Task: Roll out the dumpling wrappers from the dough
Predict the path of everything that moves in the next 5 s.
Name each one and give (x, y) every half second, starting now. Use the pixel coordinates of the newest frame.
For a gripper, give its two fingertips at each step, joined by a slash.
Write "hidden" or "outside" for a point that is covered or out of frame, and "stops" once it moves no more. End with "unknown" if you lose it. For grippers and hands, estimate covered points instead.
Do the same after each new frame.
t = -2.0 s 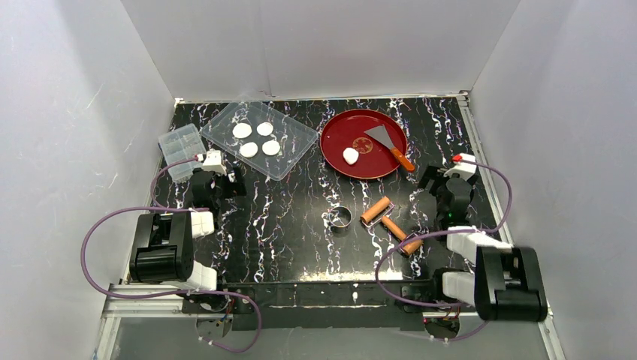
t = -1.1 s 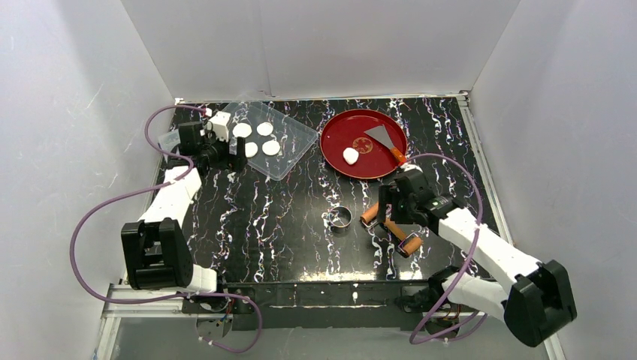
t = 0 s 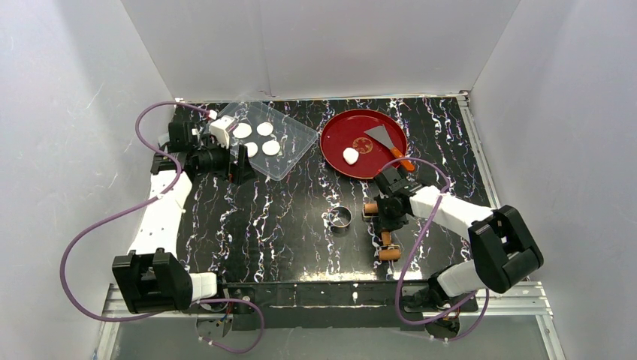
wooden dough roller: (384, 230) (363, 209) (318, 187) (292, 187) (288, 195) (286, 197) (284, 198) (282, 201) (278, 208) (275, 219) (277, 219)
left gripper: (245, 182)/(245, 148) (258, 188)/(265, 168) (262, 203)/(272, 180) (261, 213)/(270, 184) (265, 214)/(276, 189) (270, 211)/(279, 189) (273, 209)/(281, 190) (275, 210)/(280, 193) (270, 217)/(275, 201) (267, 228)/(271, 212) (267, 230)/(271, 214)
right gripper: (379, 228)/(392, 225) (359, 209)/(370, 204) (313, 187)/(324, 182) (287, 185)/(298, 180) (286, 189)/(298, 184) (287, 189)/(299, 185) (287, 188)/(299, 185) (287, 189)/(301, 186) (289, 191)/(305, 191) (289, 194)/(307, 191) (316, 193)/(340, 195)

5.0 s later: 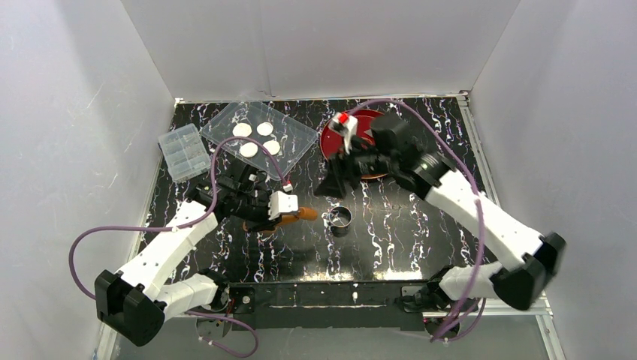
wooden dough roller: (277, 219) (284, 219) (289, 219) (288, 219) (298, 217) (316, 210) (340, 190) (360, 174) (365, 171) (362, 156) (358, 146)
left gripper: (267, 230)/(271, 214) (269, 231)/(275, 216) (270, 232)/(279, 218) (267, 232)/(278, 218) (266, 234)/(282, 217) (264, 235)/(287, 216) (258, 237)/(281, 220) (254, 234)/(277, 217) (258, 208)/(284, 191) (288, 175)/(304, 150) (314, 152)/(320, 122)
right gripper: (317, 193)/(340, 195) (307, 215)/(329, 218) (298, 229)/(317, 234) (294, 217)/(303, 226) (302, 211)/(308, 221) (318, 204)/(323, 214) (344, 185)/(347, 195) (366, 169)/(368, 179) (370, 166)/(373, 176) (367, 150)/(371, 160) (363, 138)/(368, 148)

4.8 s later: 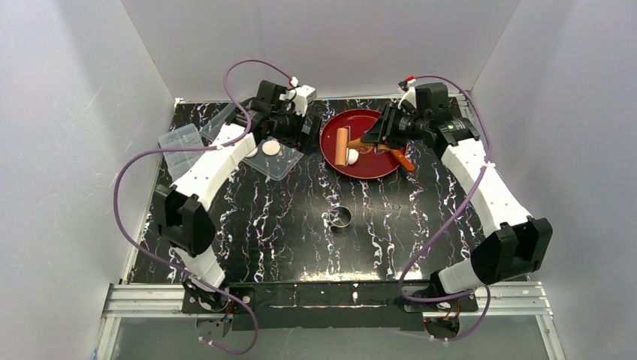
wooden dough roller: (359, 145) (355, 147) (357, 146) (364, 146) (367, 152) (366, 158) (358, 164) (351, 166) (349, 168) (346, 170) (340, 171)
round red plate: (363, 143) (363, 143) (363, 143) (363, 144) (360, 148) (352, 157) (346, 166) (346, 166) (348, 168) stops
white dough piece: (350, 155) (350, 155) (350, 155) (350, 156) (347, 161) (339, 171) (332, 180) stops
metal scraper with orange handle: (388, 145) (388, 145) (388, 145) (388, 146) (385, 150) (377, 159) (370, 167) (370, 167) (371, 171) (372, 175) (372, 176)
left gripper: (311, 152)/(318, 121) (320, 153)/(324, 123) (326, 154)/(327, 126) (325, 158)/(327, 142) (319, 165)/(323, 157) (311, 173)/(316, 166) (305, 179)/(310, 173) (304, 175)/(309, 169) stops
right gripper: (364, 138)/(369, 148) (360, 139)/(367, 148) (362, 136)/(368, 145) (369, 137)/(375, 146) (371, 143)/(377, 152) (369, 149)/(375, 158) (360, 154)/(368, 162) (353, 156)/(361, 163) (352, 158)/(360, 166) (351, 160)/(358, 168) (345, 161)/(352, 169)

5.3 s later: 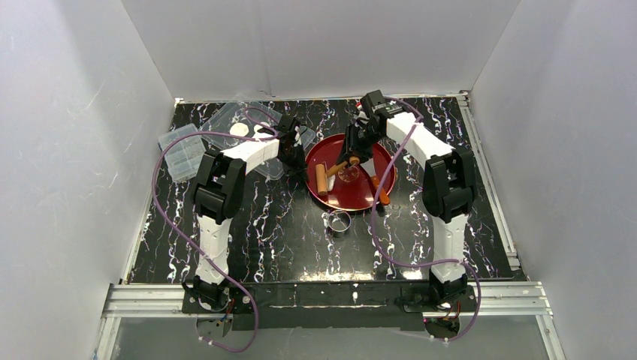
wooden dough roller: (335, 171) (344, 173) (338, 174) (344, 177) (351, 179) (349, 180) (356, 181) (350, 180) stops
right gripper: (340, 160)/(347, 168) (350, 164)/(357, 172) (343, 165)/(350, 173) (350, 168)/(357, 176) (358, 170)/(364, 178) (356, 172)/(362, 181) (363, 172)/(369, 181) (356, 171)/(362, 180) stops

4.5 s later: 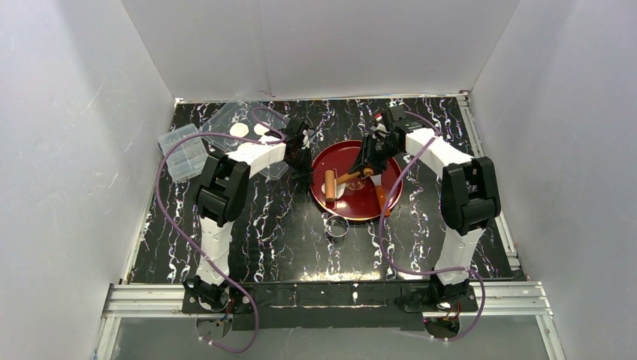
wooden dough roller: (346, 180) (349, 181) (349, 181) (349, 181) (346, 180) (346, 180) (352, 181) (359, 182) (366, 182) (356, 183) (357, 183)
right gripper: (352, 170)/(358, 179) (354, 172)/(361, 180) (354, 172)/(361, 180) (354, 172)/(361, 180) (352, 171)/(359, 179) (352, 171)/(359, 179) (358, 172)/(364, 180) (365, 172)/(371, 181) (372, 173)/(378, 181) (362, 174)/(368, 182) (364, 175)/(370, 183)

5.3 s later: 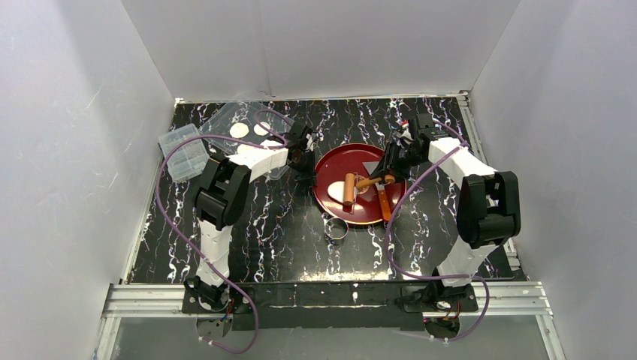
wooden dough roller: (366, 184) (367, 184) (368, 185) (358, 183) (369, 185) (356, 184) (349, 183) (351, 183) (353, 184) (341, 184) (361, 186)
right gripper: (373, 176)/(379, 184) (374, 177)/(380, 184) (375, 177)/(381, 185) (364, 174)/(370, 182) (375, 175)/(381, 184) (362, 176)/(368, 184) (354, 175)/(360, 183) (356, 175)/(363, 183) (358, 176)/(365, 184) (345, 175)/(352, 183) (367, 177)/(373, 185)

